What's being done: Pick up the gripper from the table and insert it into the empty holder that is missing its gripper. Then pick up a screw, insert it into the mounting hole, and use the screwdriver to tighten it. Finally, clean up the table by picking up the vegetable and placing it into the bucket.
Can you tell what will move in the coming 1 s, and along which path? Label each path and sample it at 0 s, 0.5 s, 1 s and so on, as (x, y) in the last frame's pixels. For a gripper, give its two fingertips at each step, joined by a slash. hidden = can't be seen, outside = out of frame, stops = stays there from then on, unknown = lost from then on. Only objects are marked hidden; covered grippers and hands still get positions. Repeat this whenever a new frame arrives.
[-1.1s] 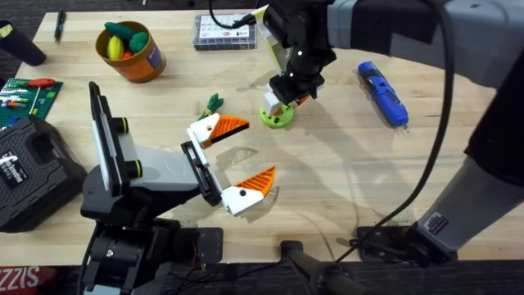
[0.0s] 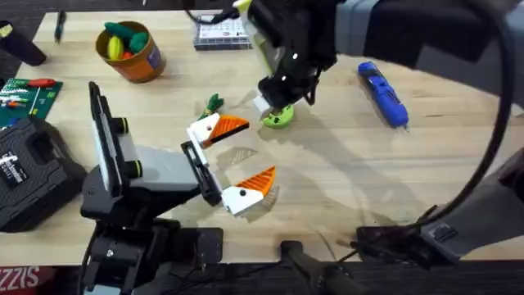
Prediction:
right gripper: (270, 116)/(289, 106) (269, 125)/(287, 114) (269, 126)/(287, 116)

